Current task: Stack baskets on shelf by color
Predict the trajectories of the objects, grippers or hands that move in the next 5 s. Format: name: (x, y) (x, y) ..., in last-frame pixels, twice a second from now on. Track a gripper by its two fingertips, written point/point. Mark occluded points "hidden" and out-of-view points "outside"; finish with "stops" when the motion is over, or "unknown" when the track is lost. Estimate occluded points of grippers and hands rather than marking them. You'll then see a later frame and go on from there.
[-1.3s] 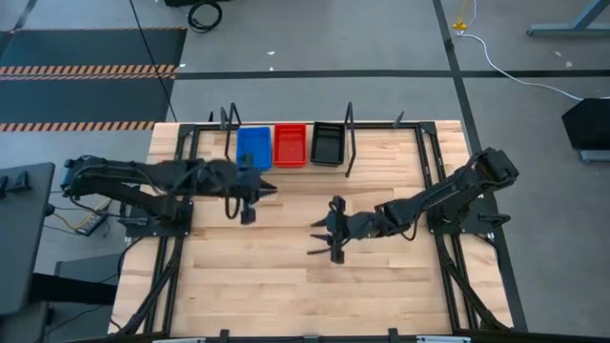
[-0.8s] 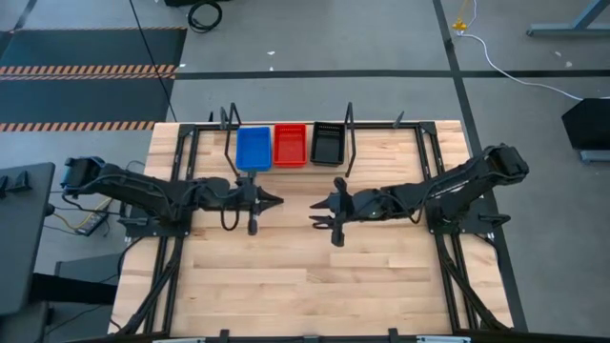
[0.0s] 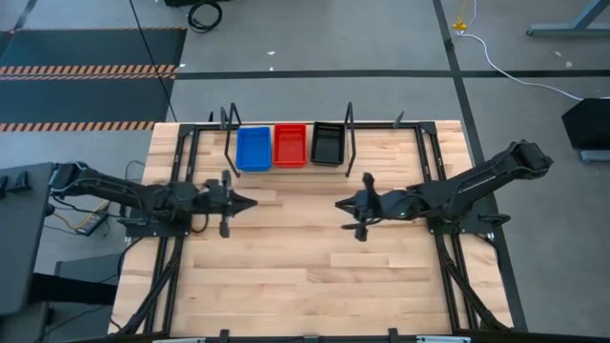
robot's left gripper: (259, 203)/(259, 204) (242, 201)/(242, 201) (238, 203)/(238, 203) (237, 203)/(237, 203) (240, 203)/(240, 203) (241, 199)/(241, 199) stops
robot's right gripper: (334, 205)/(334, 203) (363, 195)/(363, 194) (373, 199)/(373, 198) stops

